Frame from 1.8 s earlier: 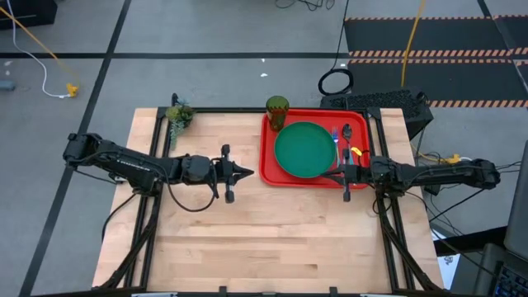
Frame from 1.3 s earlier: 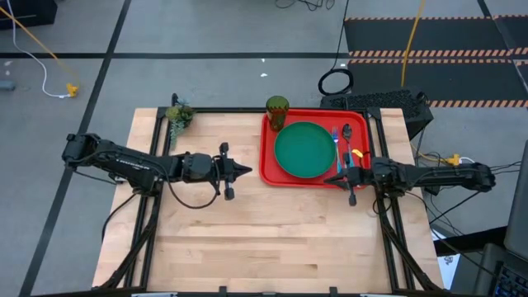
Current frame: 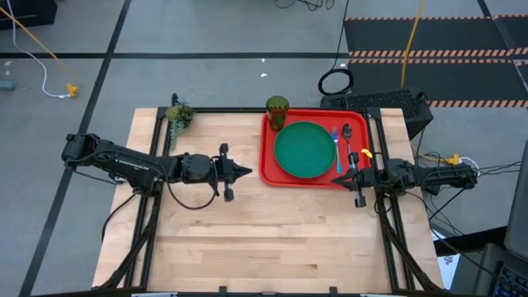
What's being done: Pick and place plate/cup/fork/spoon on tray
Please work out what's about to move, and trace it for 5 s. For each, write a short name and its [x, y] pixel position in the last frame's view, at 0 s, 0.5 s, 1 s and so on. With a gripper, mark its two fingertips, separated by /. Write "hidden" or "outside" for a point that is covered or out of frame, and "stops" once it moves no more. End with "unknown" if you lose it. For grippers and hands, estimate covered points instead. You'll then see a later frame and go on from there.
robot's left gripper: [252, 170]/[252, 171] [253, 170]/[253, 170] [253, 173]/[253, 173] [239, 185]/[239, 186] [226, 183]/[226, 183] [221, 181]/[221, 181] [217, 185]/[217, 185] [210, 183]/[210, 183] [205, 178]/[205, 178] stops

